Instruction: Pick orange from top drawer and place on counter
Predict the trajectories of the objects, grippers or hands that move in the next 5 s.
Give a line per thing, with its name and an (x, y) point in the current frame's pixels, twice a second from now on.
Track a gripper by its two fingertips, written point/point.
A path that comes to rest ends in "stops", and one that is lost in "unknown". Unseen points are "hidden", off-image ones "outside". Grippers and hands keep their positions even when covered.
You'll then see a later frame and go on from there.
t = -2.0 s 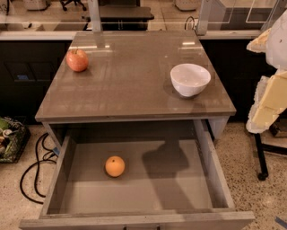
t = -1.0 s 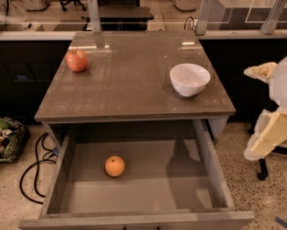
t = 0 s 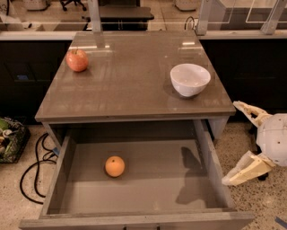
robot gripper: (234, 103)/(223, 181) (229, 107)/(218, 183) (216, 120)/(202, 189) (198, 129)/(183, 191) (178, 137)/(165, 194) (171, 139)/(158, 196) (163, 139)/(151, 195) (146, 140)/(134, 194) (131, 141)/(121, 195) (117, 150)/(109, 189) (110, 158)/(106, 180)

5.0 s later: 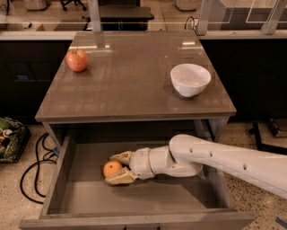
orange: (113, 170) (112, 171) (113, 170) (115, 168) (117, 165) (115, 158) (105, 147) (89, 130) (75, 111) (79, 98) (86, 85)
robot gripper: (110, 158)/(106, 180) (109, 159)/(105, 180) (109, 157)/(106, 179) (111, 155)/(107, 178) (112, 152)/(109, 176) (110, 144)/(106, 170) (100, 131)/(93, 160) (85, 113)/(75, 142) (73, 94)/(61, 120) (78, 84)/(64, 106) (87, 73)/(72, 90)

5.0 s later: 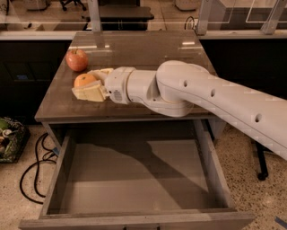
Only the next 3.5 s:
orange: (86, 85) (94, 80) (107, 77) (113, 79) (117, 83) stops
robot gripper: (87, 73)/(72, 90) (97, 69)/(81, 83) (110, 67)/(94, 80) (116, 69)/(100, 81) (121, 74)/(104, 84) (122, 75)/(105, 86) stops

